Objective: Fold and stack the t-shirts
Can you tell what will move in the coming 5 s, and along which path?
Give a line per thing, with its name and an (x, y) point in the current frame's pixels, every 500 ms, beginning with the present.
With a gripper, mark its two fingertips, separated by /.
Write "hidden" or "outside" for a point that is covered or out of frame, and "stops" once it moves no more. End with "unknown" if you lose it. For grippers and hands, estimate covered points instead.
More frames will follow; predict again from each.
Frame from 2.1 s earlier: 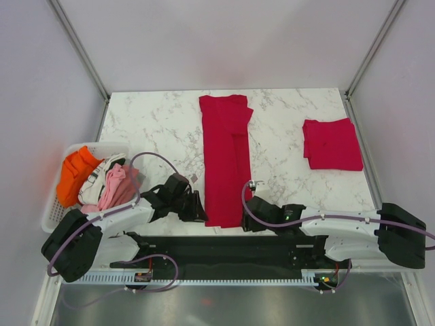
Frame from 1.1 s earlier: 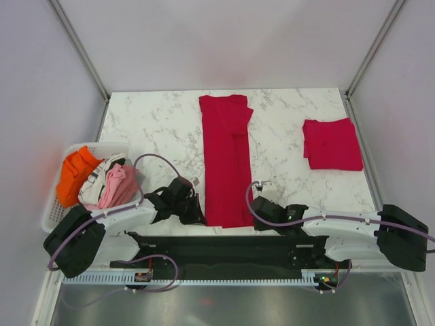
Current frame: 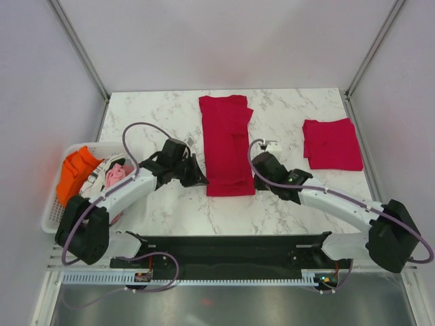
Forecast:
red t-shirt: (228, 145) (227, 138) (226, 134) (226, 134) (226, 134) (226, 134) (226, 134) (226, 134) (227, 135) (227, 144) (229, 156)
robot's left gripper: (207, 182)/(207, 182) (206, 145)/(206, 145) (198, 146)/(213, 136) (197, 176)/(207, 172) (202, 178)/(210, 175) (205, 178)/(212, 175) (205, 177)/(214, 174) (207, 176)/(213, 174) (207, 174)/(208, 173) (208, 181)/(208, 181) (210, 199)/(210, 199)
robot's right gripper: (256, 181)/(256, 181) (247, 140)/(247, 140) (240, 137)/(256, 139) (249, 167)/(255, 168) (248, 172)/(254, 173) (247, 172)/(251, 172) (247, 172)/(250, 172) (247, 172)/(250, 172) (247, 172)/(250, 172) (251, 181)/(251, 181) (258, 187)/(258, 187)

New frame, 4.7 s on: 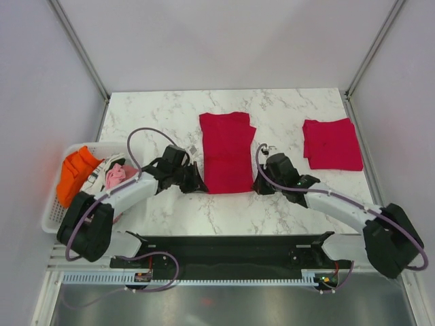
robot's left gripper: (207, 190)/(207, 190) (212, 196)/(212, 196) (213, 170)/(213, 170) (205, 144)/(205, 144) (192, 145)/(207, 135) (196, 148)/(210, 140) (197, 144)/(209, 136) (195, 143)/(209, 135) (193, 143)/(207, 136) (191, 144)/(205, 136) (189, 144)/(203, 136)
robot's right gripper: (253, 187)/(253, 187) (262, 183)/(262, 183) (259, 155)/(259, 155) (248, 130)/(248, 130) (237, 123)/(253, 124) (236, 131)/(250, 131) (238, 131)/(248, 132) (241, 133)/(255, 133) (283, 126)/(300, 128) (305, 151)/(317, 151) (315, 161)/(315, 161)

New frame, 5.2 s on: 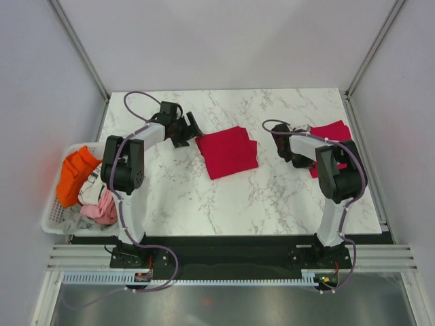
red t-shirt: (228, 152) (228, 152) (228, 152) (228, 152) (228, 152) (228, 152) (229, 152) (229, 153) (231, 154) (261, 146) (296, 154)
folded red t-shirt: (330, 149) (312, 161) (311, 162) (311, 162) (311, 162) (311, 162) (311, 162) (311, 162) (311, 162) (311, 162) hidden
robot's left gripper: (189, 144)/(203, 136) (188, 144)/(202, 136) (187, 145)/(202, 136) (187, 147)/(202, 138) (189, 146)/(204, 138) (196, 142)/(207, 137) (196, 145)/(207, 140) (205, 142)/(205, 142) (207, 142)/(207, 142) (230, 133)/(230, 133) (277, 145)/(277, 145)
robot's right gripper: (314, 167)/(314, 167) (285, 171)/(294, 170) (256, 149)/(276, 149) (233, 136)/(251, 136) (237, 130)/(252, 132) (236, 131)/(245, 132) (236, 131)/(245, 132) (239, 133)/(239, 134) (244, 134)/(244, 134) (270, 120)/(270, 120) (325, 139)/(325, 139)

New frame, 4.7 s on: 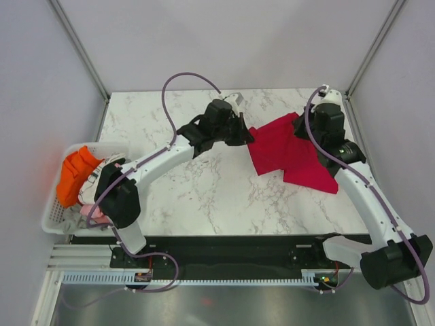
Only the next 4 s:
red t-shirt: (280, 144) (310, 164) (313, 164) (314, 164) (314, 163) (315, 164) (323, 164) (334, 166) (339, 166)
folded red t-shirt: (311, 162) hidden (311, 162) (311, 162) (311, 162) (311, 162) (320, 164) (332, 166) (338, 167)
robot's left gripper: (253, 139)/(253, 139) (292, 150)/(292, 150) (302, 148)/(302, 148) (295, 135)/(310, 135) (263, 130)/(282, 128) (210, 134)/(231, 131) (187, 149)/(208, 144) (185, 158)/(205, 154) (176, 171)/(196, 167)
robot's right gripper: (296, 122)/(296, 122) (339, 150)/(339, 150) (346, 155)/(346, 155) (337, 143)/(351, 157) (322, 128)/(338, 139) (276, 151)/(283, 153) (278, 160)/(284, 162) (299, 167)/(308, 171) (265, 158)/(286, 158)

